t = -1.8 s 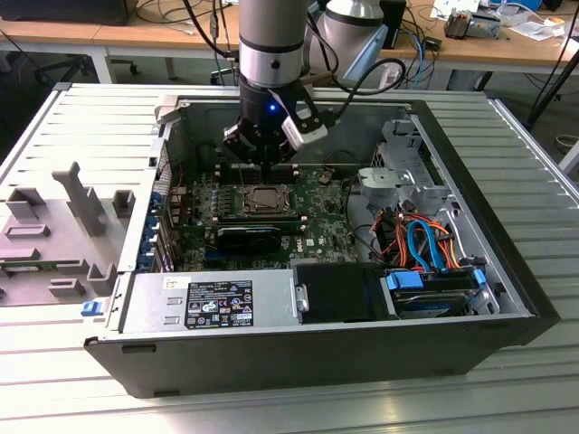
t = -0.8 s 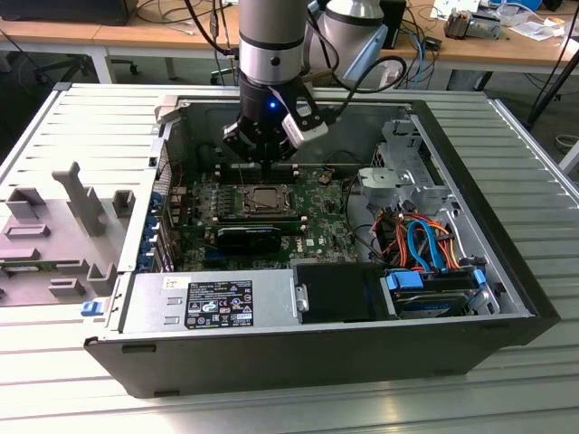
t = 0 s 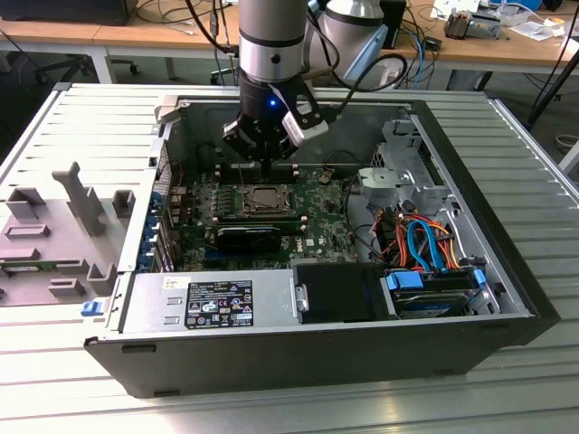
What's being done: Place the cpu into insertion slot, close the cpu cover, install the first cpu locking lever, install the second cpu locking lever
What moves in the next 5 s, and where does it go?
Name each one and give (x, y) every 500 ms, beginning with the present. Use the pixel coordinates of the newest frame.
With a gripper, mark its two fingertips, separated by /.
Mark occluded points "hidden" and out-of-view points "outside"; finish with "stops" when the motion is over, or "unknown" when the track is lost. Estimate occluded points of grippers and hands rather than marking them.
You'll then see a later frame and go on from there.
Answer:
gripper: (266, 177)/(265, 177) (266, 176)/(265, 176) (266, 175)/(265, 175) (266, 174)/(265, 174) (266, 173)/(265, 173) (266, 172)/(265, 172) (266, 171)/(265, 171) (262, 171)/(262, 171) (256, 171)/(256, 171) (253, 171)/(252, 171) (249, 171)/(249, 171)

